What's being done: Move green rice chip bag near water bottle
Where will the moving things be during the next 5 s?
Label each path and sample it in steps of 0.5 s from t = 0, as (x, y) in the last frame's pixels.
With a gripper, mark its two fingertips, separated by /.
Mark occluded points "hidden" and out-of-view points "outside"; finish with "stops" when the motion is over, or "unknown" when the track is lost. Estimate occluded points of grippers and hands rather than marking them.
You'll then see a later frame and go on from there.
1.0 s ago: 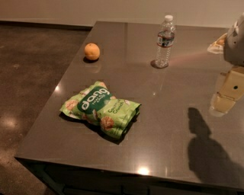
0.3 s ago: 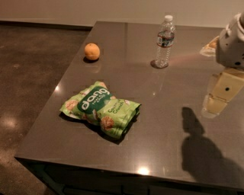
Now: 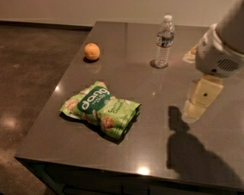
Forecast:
green rice chip bag: (101, 109) (101, 109) (101, 109) (101, 109) (101, 109) (102, 106) (114, 96) (130, 85) (142, 77) (146, 74) (149, 71)
robot gripper: (188, 120)/(184, 59) (159, 131)/(160, 72) (135, 142)/(141, 82) (120, 147)/(128, 90) (111, 143)/(120, 95) (113, 128)/(119, 106) (124, 113)/(128, 102) (140, 99)/(143, 89) (150, 89)/(153, 79) (155, 84)/(158, 74) (159, 81)/(162, 71)

